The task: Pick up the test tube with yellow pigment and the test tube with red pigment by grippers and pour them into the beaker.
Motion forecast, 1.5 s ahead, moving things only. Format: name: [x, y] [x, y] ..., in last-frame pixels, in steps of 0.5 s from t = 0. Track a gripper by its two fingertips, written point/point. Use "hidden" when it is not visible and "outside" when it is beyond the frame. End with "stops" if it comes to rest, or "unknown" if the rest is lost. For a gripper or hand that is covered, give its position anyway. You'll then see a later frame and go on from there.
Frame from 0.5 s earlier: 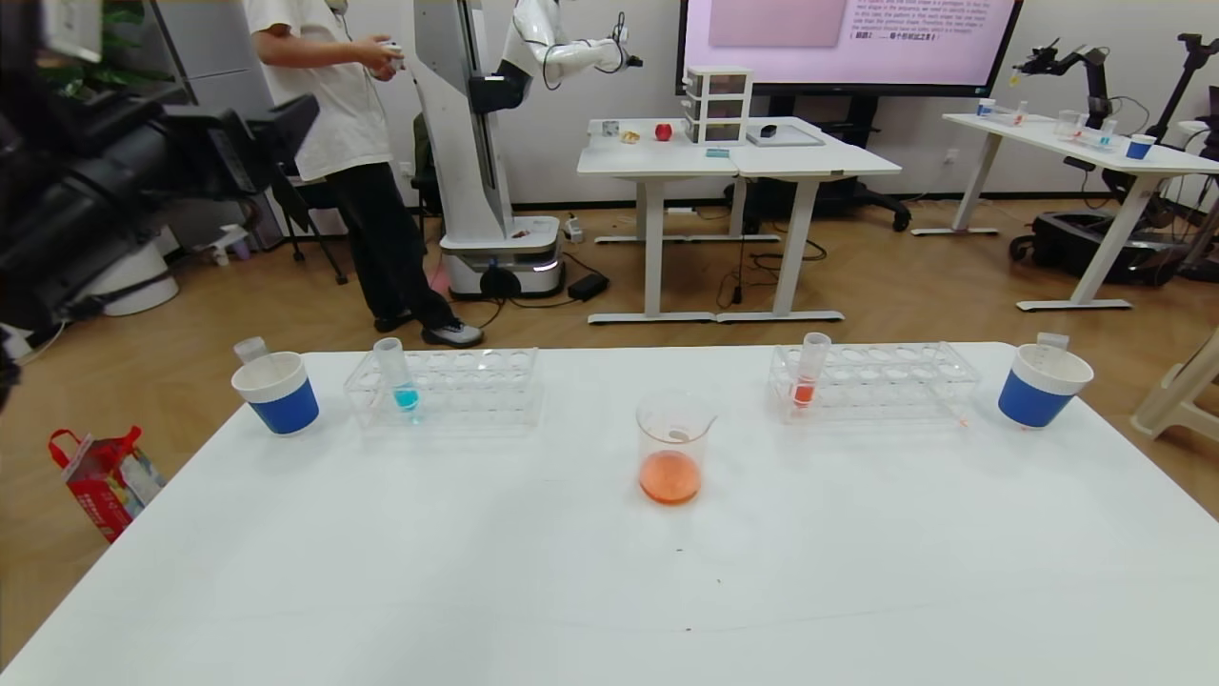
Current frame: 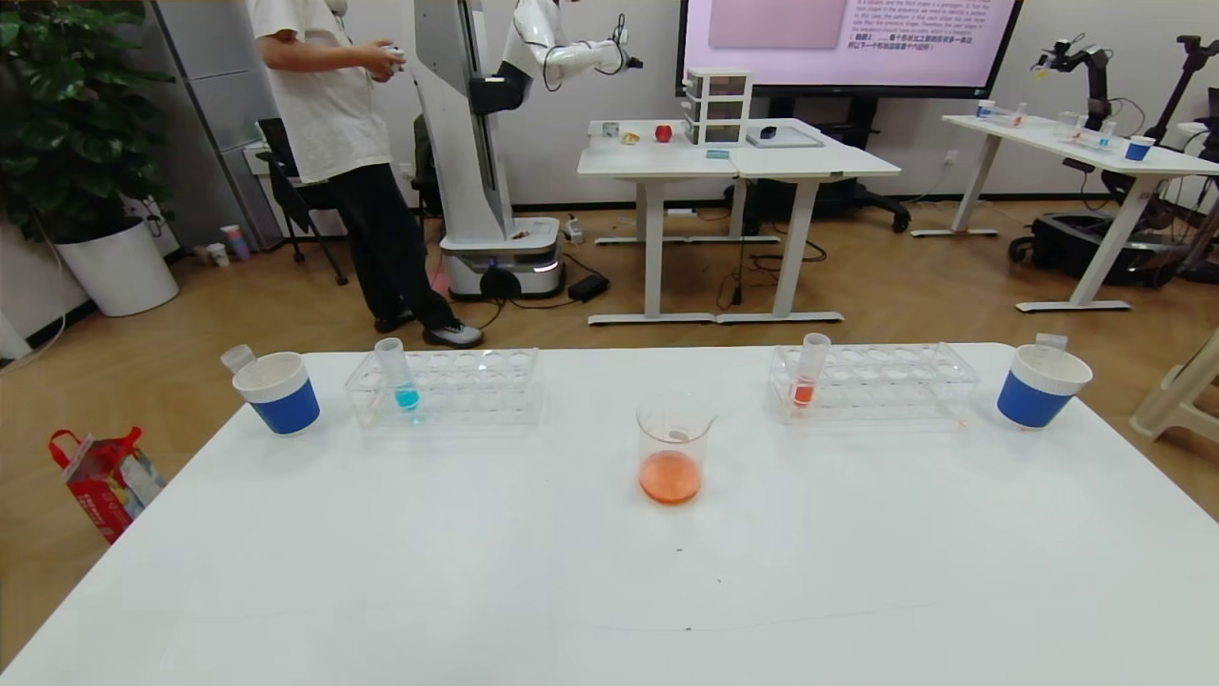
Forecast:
robot's left gripper: outside/[31, 81] outside outside outside

